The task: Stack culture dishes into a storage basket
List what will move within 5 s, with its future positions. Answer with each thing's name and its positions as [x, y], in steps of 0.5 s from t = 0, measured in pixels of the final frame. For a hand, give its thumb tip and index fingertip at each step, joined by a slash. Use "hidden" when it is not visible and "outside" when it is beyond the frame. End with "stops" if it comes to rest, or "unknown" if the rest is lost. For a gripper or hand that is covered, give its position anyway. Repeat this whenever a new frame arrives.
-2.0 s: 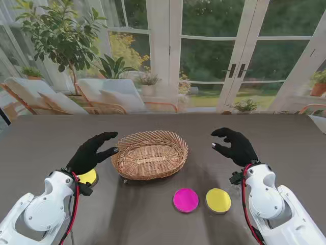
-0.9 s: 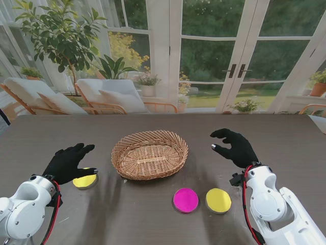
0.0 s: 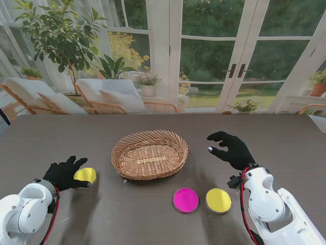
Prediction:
yellow culture dish: [85, 178] [85, 178] [85, 178] [85, 178] [85, 178] [87, 178] [86, 178] [83, 179] [84, 171] [96, 163] [120, 169]
left hand: [90, 184]/[87, 159] [93, 185]/[91, 160] [95, 184]/[91, 160] [95, 186]/[92, 162] [94, 190]/[93, 165] [93, 190]/[94, 166] [92, 190]/[93, 167] [89, 191]/[89, 168] [89, 184]/[92, 160] [99, 178]/[106, 152] [122, 183]/[131, 156]

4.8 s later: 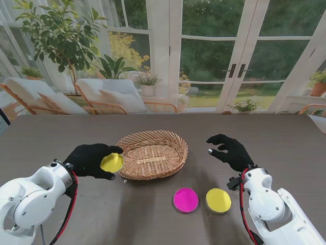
yellow culture dish: [112, 163] [136, 178] [148, 199] [145, 210] stops
left hand: [114, 178]/[122, 151] [136, 192]/[148, 166] [148, 214]/[159, 187] [146, 223]/[155, 199] [145, 219]/[153, 197] [146, 220]/[154, 199] [146, 221]/[155, 199] [145, 208]/[151, 184] [140, 182]/[143, 158] [133, 159]/[134, 137] [129, 153]/[128, 133]
right hand: [209, 151]/[207, 141] [209, 150]/[207, 141] [209, 150]/[207, 141] [208, 151]/[206, 141] [208, 151]/[206, 142] [208, 151]/[206, 142] [208, 151]/[206, 142] [208, 151]/[206, 142] [207, 152]/[206, 143] [206, 154]/[205, 145] [203, 162]/[201, 150]

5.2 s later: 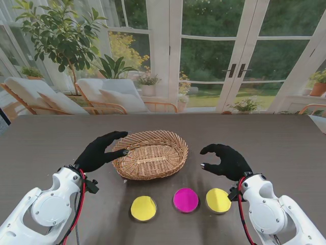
pink culture dish: [185, 200] [185, 200] [185, 200] [185, 200] [185, 200] [185, 200] [185, 200] [185, 199] [184, 199] [186, 200] [174, 198]
left hand: [128, 152]/[127, 133] [123, 152]/[123, 135] [122, 153]/[121, 137] [122, 154]/[121, 138] [123, 155]/[122, 138] [123, 155]/[122, 139] [122, 156]/[122, 139] [122, 155]/[122, 139] [121, 155]/[121, 140] [120, 156]/[119, 140] [119, 155]/[118, 139]
right hand: [201, 165]/[200, 153] [190, 193]/[186, 169] [188, 208]/[181, 179] [188, 214]/[178, 184] [186, 214]/[176, 185] [186, 216]/[175, 186] [185, 216]/[174, 188] [185, 214]/[174, 188] [184, 213]/[173, 187] [186, 214]/[175, 188] [176, 214]/[163, 186]

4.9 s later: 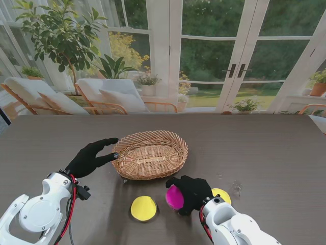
pink culture dish: [178, 197] [155, 205] [148, 207] [145, 208] stops
right hand: [179, 212]/[167, 185] [158, 220]/[143, 192] [152, 222]/[135, 196] [148, 222]/[132, 197] [147, 222]/[131, 197] [146, 222]/[131, 197] [146, 222]/[131, 197] [144, 222]/[131, 197] [144, 220]/[132, 195] [142, 216]/[135, 191] [141, 211]/[138, 187]

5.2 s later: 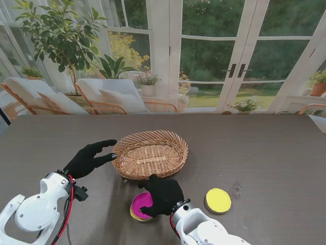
yellow culture dish: [218, 201] [218, 201] [218, 201] [218, 201] [218, 201] [218, 201] [218, 200] [218, 199] [219, 197] [219, 195] [218, 194]
right hand: [140, 210]/[139, 186] [157, 202]/[156, 177] [176, 197]/[174, 170] [193, 194]/[191, 165] [203, 200]/[201, 174] [207, 203]/[206, 179] [208, 207]/[207, 182] stops

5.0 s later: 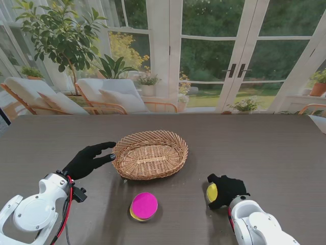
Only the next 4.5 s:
yellow culture dish: [218, 194] [218, 194] [216, 191] [210, 186] [189, 184] [163, 189] [150, 197] [145, 201] [142, 205] [142, 206]
left hand: [115, 157]/[116, 144] [114, 156]/[115, 144] [114, 156]/[114, 144] [113, 156]/[113, 143] [112, 156]/[113, 143] [111, 156]/[111, 143] [110, 156]/[110, 143] stops
right hand: [209, 207]/[208, 180] [213, 207]/[207, 181] [212, 204]/[205, 177] [207, 200]/[199, 173] [187, 199]/[176, 170] [163, 204]/[148, 174] [151, 212]/[134, 183] [146, 216]/[128, 189] [143, 220]/[126, 194] [143, 221]/[126, 196]

